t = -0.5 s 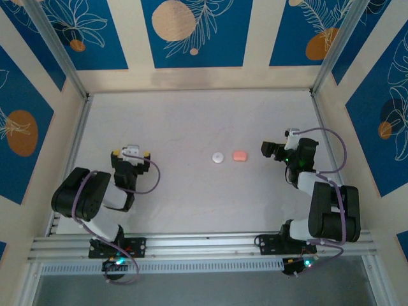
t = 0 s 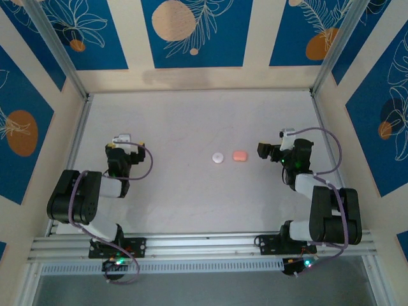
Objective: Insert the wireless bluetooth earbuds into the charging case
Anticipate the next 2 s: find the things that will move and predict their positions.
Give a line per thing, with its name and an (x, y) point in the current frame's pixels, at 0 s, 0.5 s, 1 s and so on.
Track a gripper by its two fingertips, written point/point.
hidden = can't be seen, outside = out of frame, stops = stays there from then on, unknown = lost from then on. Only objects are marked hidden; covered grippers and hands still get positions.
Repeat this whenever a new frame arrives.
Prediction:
robot's right gripper: (262, 143)/(281, 142) (271, 142)/(291, 143) (263, 143)/(282, 142) (262, 142)/(281, 141) (255, 142)/(275, 141)

